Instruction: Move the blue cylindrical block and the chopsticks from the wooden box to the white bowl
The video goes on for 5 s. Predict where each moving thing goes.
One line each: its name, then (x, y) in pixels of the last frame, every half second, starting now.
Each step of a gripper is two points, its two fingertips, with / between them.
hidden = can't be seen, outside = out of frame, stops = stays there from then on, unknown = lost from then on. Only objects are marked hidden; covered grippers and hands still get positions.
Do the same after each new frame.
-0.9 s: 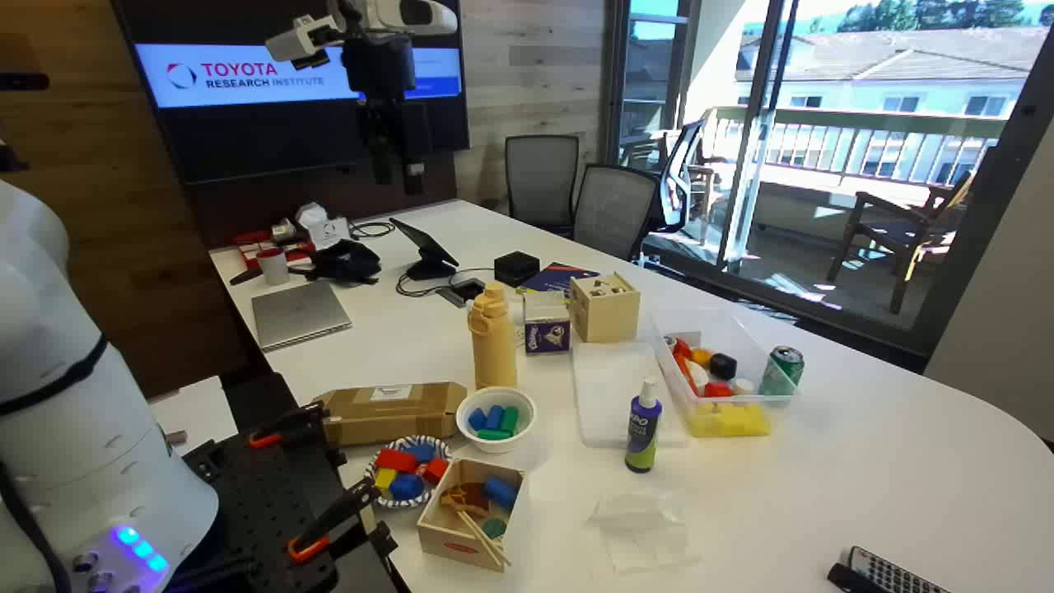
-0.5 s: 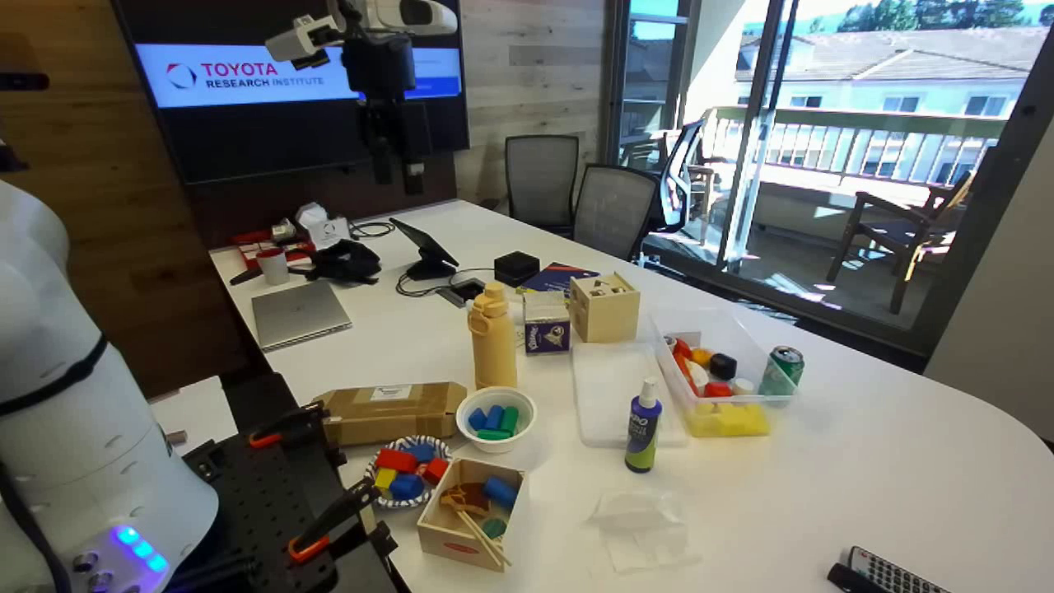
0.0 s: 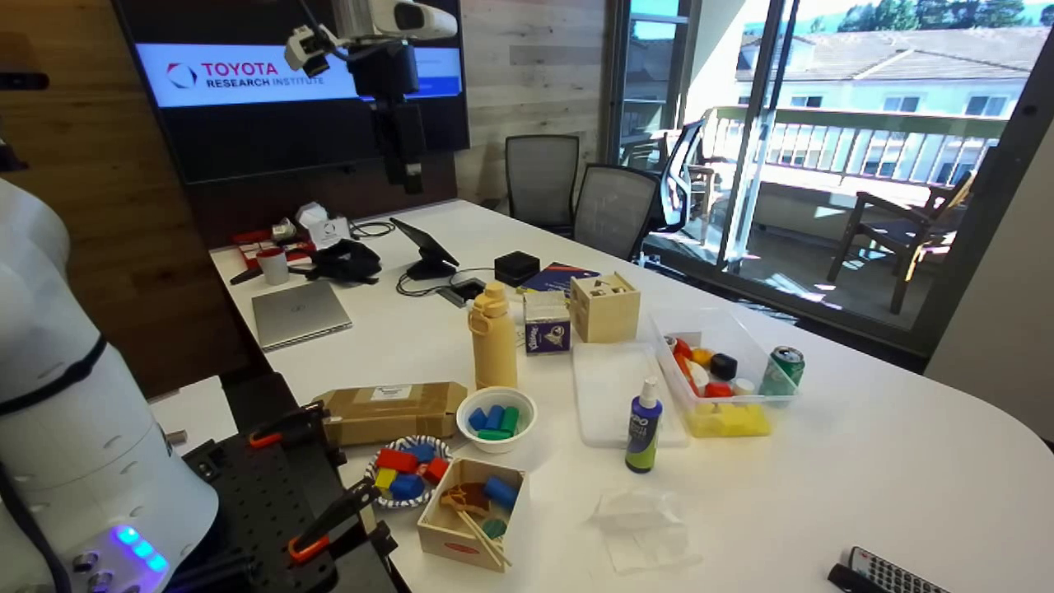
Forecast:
blue cylindrical block: (501, 491) (501, 491) (501, 491) (501, 491) (501, 491) (501, 491) (501, 491) (501, 493) (499, 498) (499, 508) (495, 512)
wooden chopstick: (473, 530) (473, 530) (473, 530) (473, 530) (473, 530) (473, 530) (473, 530) (477, 530) (485, 529) (490, 530) (494, 529)
gripper: (418, 193)/(399, 184) (457, 300)/(459, 277) (441, 400)/(467, 369) (421, 454)/(462, 420) (439, 482)/(481, 446) (450, 504)/(492, 469) (458, 520)/(499, 485) (469, 522)/(510, 487) (471, 516)/(511, 482) (456, 530)/(499, 497) (467, 529)/(501, 503)

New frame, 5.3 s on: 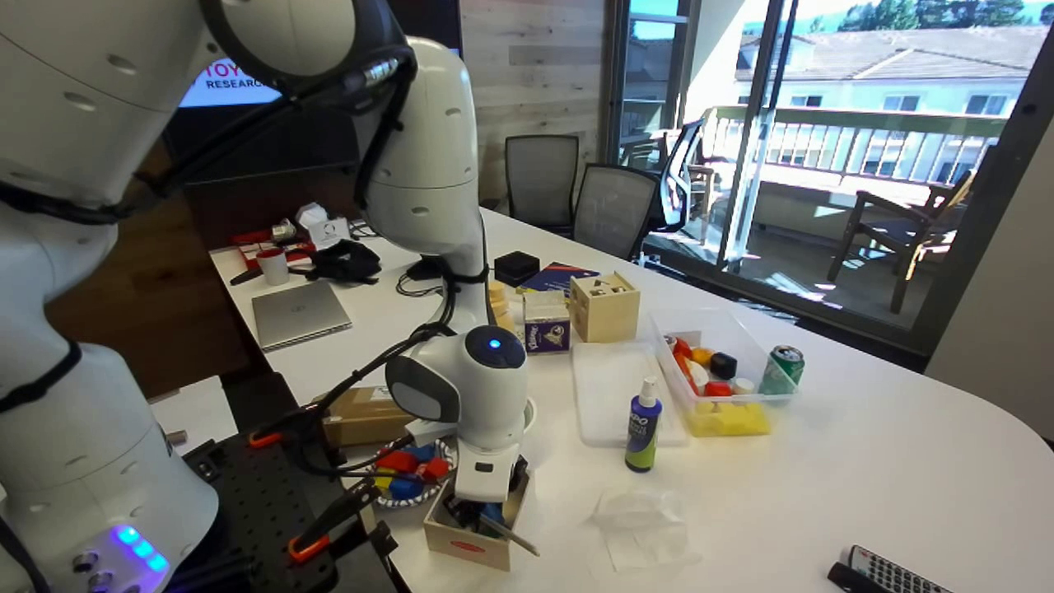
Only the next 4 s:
blue cylindrical block: (492, 512) (498, 504) (499, 494) (504, 466) (507, 435) (493, 407) (496, 411) stops
wooden chopstick: (497, 527) (502, 516) (502, 504) (510, 468) (516, 429) (513, 404) (519, 407) (537, 431) (554, 455)
wooden chopstick: (497, 529) (502, 521) (504, 508) (512, 472) (520, 433) (516, 405) (521, 409) (528, 439) (535, 468)
gripper: (475, 529)/(496, 512) (483, 526)/(500, 511) (489, 512)/(505, 497) (496, 487)/(512, 471) (501, 453)/(511, 438) (496, 425)/(504, 412) (500, 429)/(508, 416) (491, 433)/(510, 408) (490, 439)/(513, 410)

